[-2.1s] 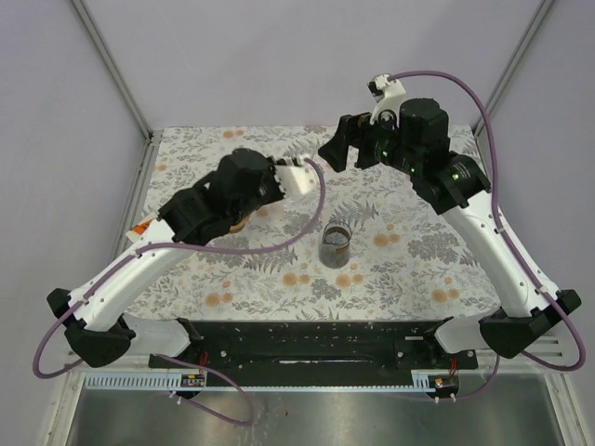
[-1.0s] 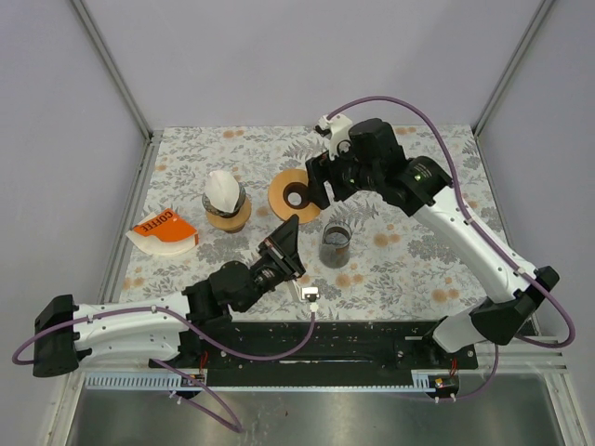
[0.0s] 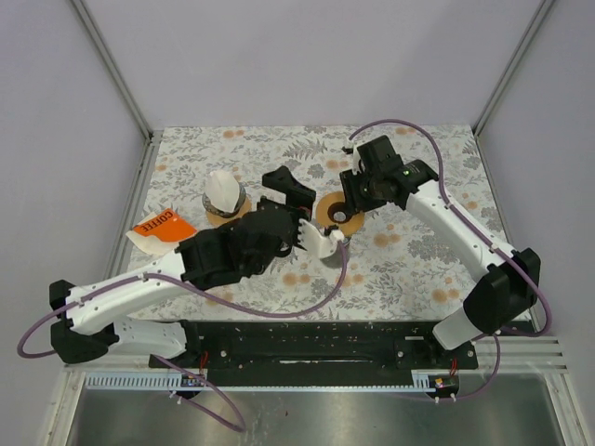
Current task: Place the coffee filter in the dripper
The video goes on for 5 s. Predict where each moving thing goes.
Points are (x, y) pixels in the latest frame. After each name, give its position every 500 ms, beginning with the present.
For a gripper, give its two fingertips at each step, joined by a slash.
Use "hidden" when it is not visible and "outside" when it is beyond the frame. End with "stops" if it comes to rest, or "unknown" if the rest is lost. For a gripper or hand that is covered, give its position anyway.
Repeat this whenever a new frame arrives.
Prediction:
wooden ring holder: (339, 214) (338, 228) stops
clear glass dripper: hidden (283, 202) (283, 202) (283, 202) (283, 202) (283, 202) (283, 202) (292, 185) (311, 173) (329, 203) (334, 213)
robot's left gripper: (285, 169)/(284, 203) (243, 150)/(261, 185) (245, 159)/(264, 193) (266, 168)/(288, 198) (279, 167)/(301, 185) (281, 182)/(298, 195) (281, 197)/(289, 203) (287, 190)/(288, 191) (298, 163)/(299, 163) (326, 197)/(326, 197) (330, 202)/(331, 203)
robot's right gripper: (347, 209)/(360, 205) (346, 223)/(359, 219) (343, 224)/(355, 220) (338, 226)/(356, 220) (348, 216)/(376, 207) (364, 219)/(394, 212) (368, 219)/(398, 212) (364, 219)/(393, 212) (359, 183)/(385, 179) (340, 189)/(357, 186) (348, 206)/(349, 206)

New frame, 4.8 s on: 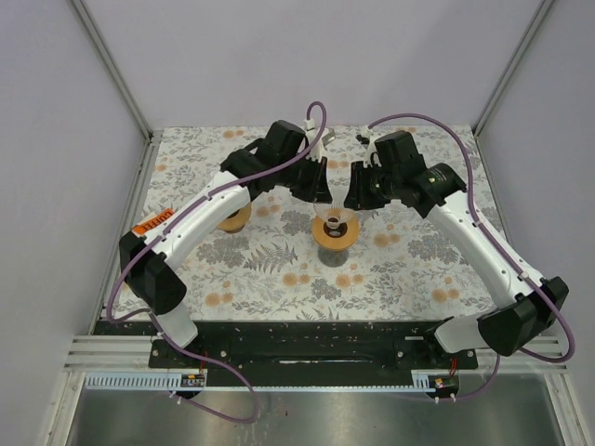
robot's left gripper: (330, 200)/(331, 200) (330, 205)/(330, 206) (331, 212)/(331, 212) (330, 214)/(331, 214) (331, 214)/(332, 214) (332, 214)/(333, 215) (332, 213)/(333, 214) (330, 211)/(338, 216) (319, 205)/(334, 215) (307, 175)/(325, 189) (240, 151)/(266, 166)
robot's right gripper: (345, 204)/(351, 203) (347, 209)/(348, 209) (349, 214)/(349, 214) (347, 215)/(348, 215) (348, 215)/(348, 215) (348, 215)/(349, 215) (348, 215)/(349, 214) (347, 212)/(348, 212) (344, 211)/(345, 211) (344, 212)/(345, 212) (342, 222)/(354, 219)

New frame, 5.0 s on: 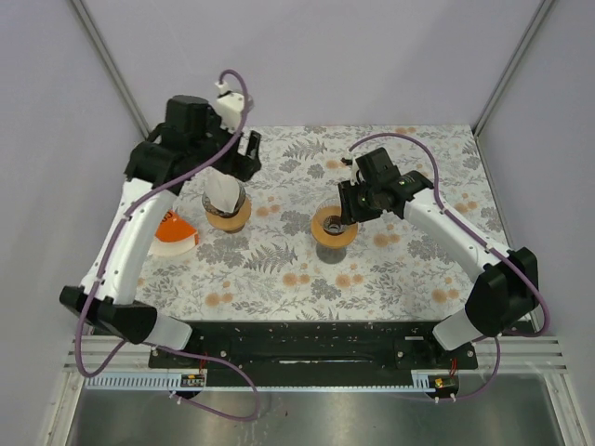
robot's left gripper: (233, 150)/(260, 165) (138, 196)/(170, 196) (118, 242)/(141, 238) (137, 252)/(160, 251) (152, 243)/(174, 246) (162, 224)/(181, 243) (159, 224)/(175, 246) (155, 223)/(172, 244) (165, 226)/(169, 231) (162, 230)/(162, 230) (153, 233)/(153, 233)
robot's right gripper: (342, 221)/(354, 218) (337, 210)/(358, 204) (339, 200)/(363, 191) (345, 202)/(371, 192) (347, 196)/(373, 185) (345, 197)/(371, 186) (344, 198)/(369, 187) (342, 200)/(367, 188) (341, 202)/(365, 190) stops

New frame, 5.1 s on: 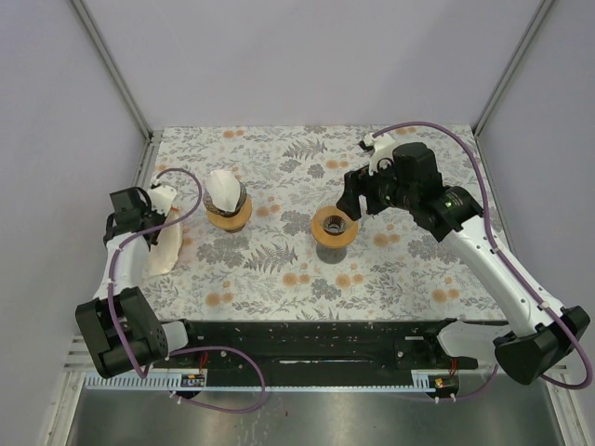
orange coffee filter pack: (165, 241) (179, 238) (184, 239) (185, 239) (185, 240) (185, 242) (184, 242) (184, 242) (184, 242) (183, 242) (189, 246)
white paper coffee filter: (165, 243) (181, 240) (187, 241) (188, 241) (188, 242) (189, 243) (189, 244) (190, 246) (191, 249) (203, 246) (226, 251)
robot's left gripper: (150, 231)/(150, 231) (154, 235)/(154, 235) (160, 244)/(160, 244) (164, 246)/(164, 246) (168, 246)/(168, 246) (169, 246)/(169, 246) (167, 246)/(167, 246) (169, 247)/(169, 247) (167, 246)/(167, 246) (157, 237)/(163, 238) (158, 220)/(181, 225)
robot's right gripper: (338, 204)/(361, 192) (331, 204)/(352, 193) (251, 231)/(262, 219) (193, 258)/(200, 248) (187, 253)/(193, 246) (189, 251)/(196, 244) (192, 248)/(192, 248) (200, 260)/(200, 260) (200, 258)/(200, 258) (214, 254)/(214, 254) (240, 260)/(240, 260)

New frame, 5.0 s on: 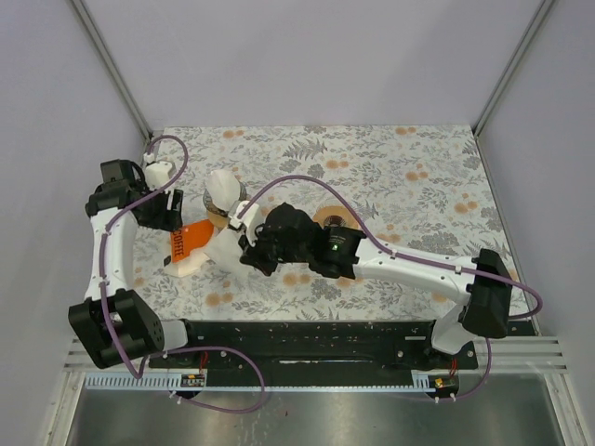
white paper coffee filter: (228, 252) (245, 260) hidden hidden hidden hidden (259, 199) hidden hidden hidden hidden
robot's left gripper: (158, 219)/(182, 224) (185, 203)/(207, 216) (232, 204)/(249, 222) (254, 229)/(266, 247) (259, 242)/(268, 258) (271, 244)/(271, 244) (267, 184)/(267, 184) (280, 150)/(280, 150) (286, 146)/(286, 146) (286, 146)/(286, 146) (296, 149)/(296, 149)
robot's right gripper: (242, 260)/(242, 260) (262, 265)/(262, 265) (270, 271)/(270, 271) (271, 272)/(271, 272) (272, 268)/(272, 268) (277, 256)/(277, 256) (286, 237)/(307, 203) (308, 160)/(337, 158) (296, 145)/(316, 152) (291, 152)/(297, 156) (318, 164)/(318, 164)

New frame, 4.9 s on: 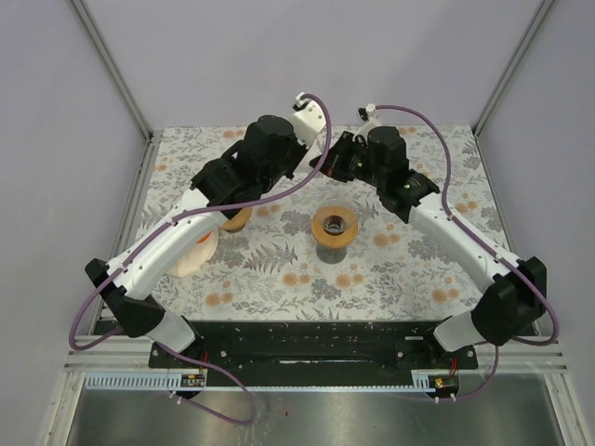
white paper coffee filter: hidden (337, 182) (341, 202) (335, 210) (335, 211) stops
robot's left gripper: (292, 146)/(292, 146) (325, 173)/(325, 173) (327, 198)/(329, 200) (321, 203)/(325, 206) (324, 207)/(324, 207) (324, 206)/(325, 207) (315, 200)/(326, 208) (314, 192)/(328, 202) (308, 201)/(321, 206) (309, 212)/(322, 216) (310, 213)/(320, 216)
robot's right gripper: (313, 162)/(313, 162) (351, 187)/(351, 187) (356, 200)/(356, 200) (348, 207)/(348, 207) (341, 199)/(358, 194) (338, 199)/(338, 199) (334, 209)/(334, 209) (340, 222)/(340, 222) (332, 227)/(332, 227) stops

